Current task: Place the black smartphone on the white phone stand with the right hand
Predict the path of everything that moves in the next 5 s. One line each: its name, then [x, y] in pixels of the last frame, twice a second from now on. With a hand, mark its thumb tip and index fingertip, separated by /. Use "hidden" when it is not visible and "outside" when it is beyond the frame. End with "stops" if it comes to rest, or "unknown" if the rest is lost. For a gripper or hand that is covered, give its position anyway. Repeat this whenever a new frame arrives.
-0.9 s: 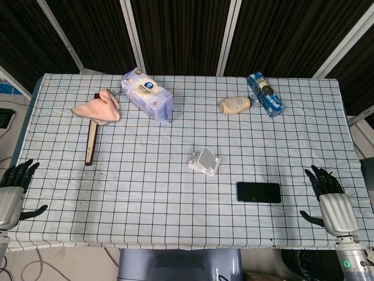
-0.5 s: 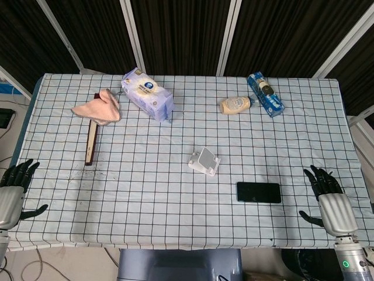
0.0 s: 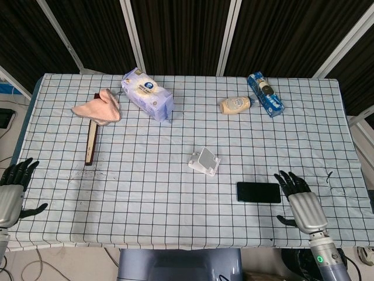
black smartphone: [259, 193] [259, 193] [259, 193] [259, 193] [259, 193] [259, 194] [258, 194] [254, 184] [240, 168] [220, 157] [210, 151]
right robot hand: [277, 216]/[275, 174] [254, 212]/[248, 175] [252, 209]/[247, 178] [252, 207]/[250, 179] [253, 205]/[251, 179] [254, 205]/[252, 182] [251, 204]/[250, 182] [245, 193]/[247, 171] [230, 176]/[237, 154] [211, 166]/[218, 148] [201, 160]/[208, 142]

